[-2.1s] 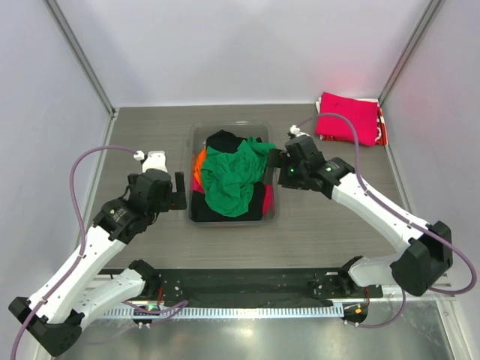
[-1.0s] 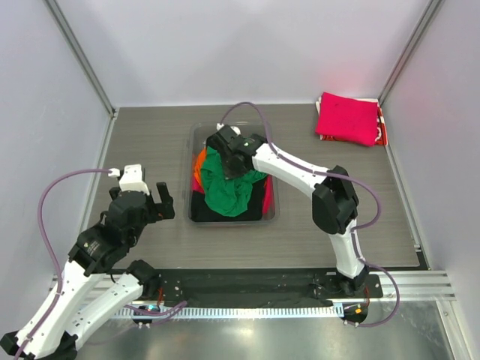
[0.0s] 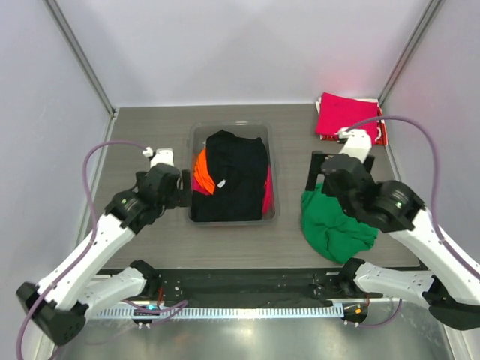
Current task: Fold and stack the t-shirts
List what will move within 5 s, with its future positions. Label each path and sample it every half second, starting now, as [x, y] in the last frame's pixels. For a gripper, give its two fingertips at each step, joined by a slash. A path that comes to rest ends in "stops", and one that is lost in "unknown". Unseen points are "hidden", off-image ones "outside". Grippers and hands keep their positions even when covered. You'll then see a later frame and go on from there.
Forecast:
clear plastic bin of clothes: [232, 174] [231, 174] [215, 168] [175, 154] [144, 147] [135, 145] [132, 145] [121, 145] stops
robot's left gripper: [157, 195]/[187, 193] [153, 192]/[183, 190] [145, 203]/[174, 199] [137, 204]/[166, 198] [136, 203]/[165, 197] [191, 165]/[218, 163] [171, 163]/[193, 157] [162, 164]/[184, 156] [153, 161]/[177, 151] [148, 192]/[173, 182] [141, 201]/[166, 191]
robot's right gripper: [310, 174]/[344, 176] [269, 183]/[292, 185] [261, 186]/[264, 186] [194, 161]/[197, 162] [170, 150]/[186, 159] [272, 121]/[295, 129] [311, 185]/[336, 193] [298, 210]/[303, 211] [248, 132]/[255, 133] [298, 200]/[321, 200] [296, 198]/[313, 197]

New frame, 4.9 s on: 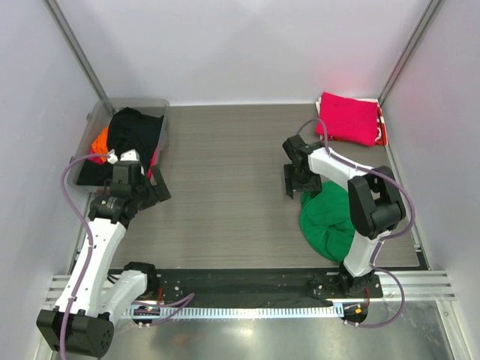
green t-shirt: [337, 220] [331, 218] [272, 184] [244, 179] [244, 182] [245, 182] [245, 182] [245, 182] [247, 182] stops
robot's left gripper: [142, 201]/[167, 191] [141, 201]/[166, 191] [140, 201]/[164, 191] [138, 201]/[163, 191] [139, 201]/[164, 191] [138, 201]/[163, 190] [137, 200]/[162, 190] [137, 201]/[162, 190] [140, 202]/[164, 192] [167, 184]/[187, 177] [189, 173]/[205, 170]
robot's right gripper: [294, 197]/[312, 196] [304, 202]/[304, 202] [249, 112]/[250, 112] [303, 183]/[328, 194] [269, 193]/[291, 197] [204, 196]/[223, 193] [211, 203]/[226, 198] [223, 198]/[223, 198] [260, 196]/[260, 196] [316, 211]/[316, 211] [314, 213]/[314, 213]

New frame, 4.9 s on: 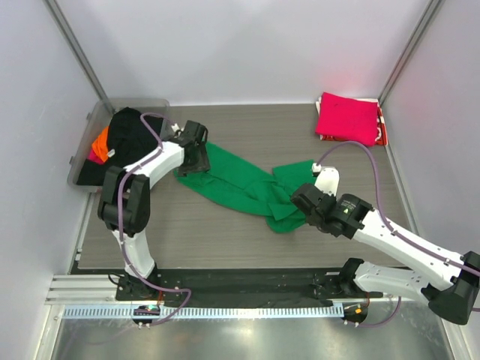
green t-shirt: [247, 185] [247, 185] [247, 185] [249, 185] [261, 173] [266, 170] [345, 203] [338, 211] [302, 209] stops
robot's left gripper: [187, 175]/[203, 171] [189, 174]/[200, 173] [191, 174]/[191, 174] [187, 169]/[187, 169] [161, 139]/[161, 139] [114, 124]/[114, 124] [76, 118]/[76, 118] [188, 161]/[202, 158] [247, 201]/[263, 206] [298, 241]/[314, 248] [303, 249]/[319, 254]
robot's right gripper: [314, 213]/[314, 213] [313, 212]/[313, 212] [312, 212]/[312, 212] [315, 208]/[315, 208] [328, 156]/[328, 156] [420, 140]/[420, 140] [472, 123]/[472, 123] [301, 123]/[301, 123] [306, 116]/[306, 116] [328, 138]/[328, 138] [332, 143]/[332, 143]

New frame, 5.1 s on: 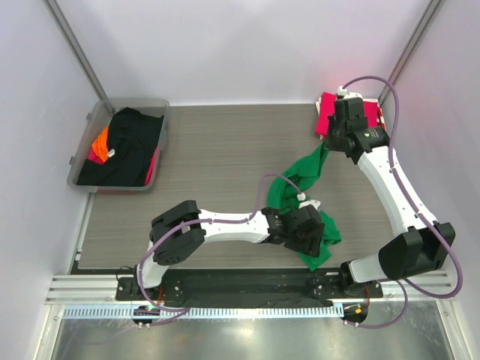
green t-shirt: [303, 208] [303, 208] [303, 208] [303, 208] [307, 203] [294, 196] [311, 194] [301, 202] [265, 201] [259, 201] [259, 201]
robot's left gripper: [303, 250]/[318, 255] [308, 254]/[314, 256] [308, 254]/[319, 257] [315, 257]/[315, 257] [283, 229]/[283, 229] [177, 163]/[177, 163] [123, 135]/[123, 135] [153, 112]/[153, 112] [185, 130]/[191, 131] [179, 159]/[198, 159] [185, 198]/[203, 196]
robot's right gripper: [332, 143]/[332, 143] [332, 144]/[332, 144] [332, 144]/[332, 144] [332, 144]/[332, 144] [338, 133]/[338, 133] [387, 112]/[387, 112] outside [468, 86]/[468, 86] [296, 129]/[314, 128] [301, 128]/[324, 131] [288, 168]/[307, 172]

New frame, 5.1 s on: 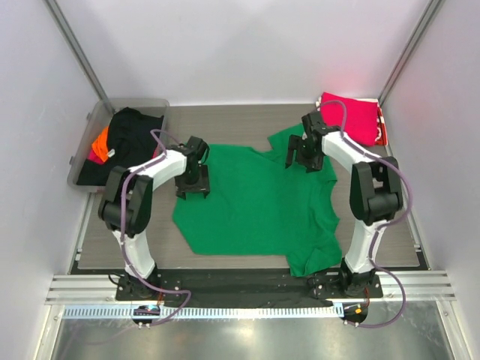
green t-shirt: [259, 201] [260, 183] [260, 183] [260, 183] [258, 182] [258, 182] [258, 182] [263, 181] stops
robot's left gripper: [187, 198]/[204, 196] [191, 170]/[207, 167] [168, 192]/[187, 186] [179, 210]/[191, 205] [181, 189]/[184, 188] [165, 206]/[183, 205] [178, 213]/[190, 209] [194, 190]/[195, 189] [213, 190]/[229, 192] [204, 181]/[219, 179] [212, 183]/[222, 181]
robot's right gripper: [287, 167]/[306, 171] [279, 144]/[296, 148] [274, 149]/[293, 152] [275, 193]/[294, 195] [276, 197]/[295, 200] [275, 200]/[294, 202] [276, 201]/[294, 204] [276, 201]/[295, 204] [276, 203]/[295, 205] [276, 204]/[295, 206] [277, 207]/[296, 209]

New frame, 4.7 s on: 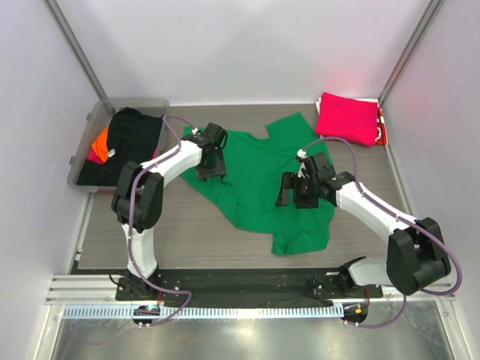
green t-shirt: [265, 180] [265, 180] [265, 180] [260, 183] [251, 189] [249, 191] [249, 191] [248, 191] [247, 186] [247, 178] [247, 176]
robot's left gripper: [208, 180]/[221, 178] [214, 181]/[221, 179] [217, 176]/[217, 176] [187, 183]/[187, 183] [164, 228]/[165, 228] [165, 236]/[165, 236] [165, 236]/[166, 236] [163, 236]/[163, 236] [163, 220]/[163, 220] [163, 196]/[163, 196] [167, 189]/[169, 188]
robot's right gripper: [276, 204]/[295, 206] [277, 207]/[296, 209] [278, 210]/[297, 212] [284, 212]/[304, 214] [293, 219]/[313, 225] [295, 244]/[309, 247] [302, 245]/[303, 245] [306, 245]/[306, 245] [299, 216]/[299, 216] [300, 184]/[300, 184] [300, 172]/[303, 172]

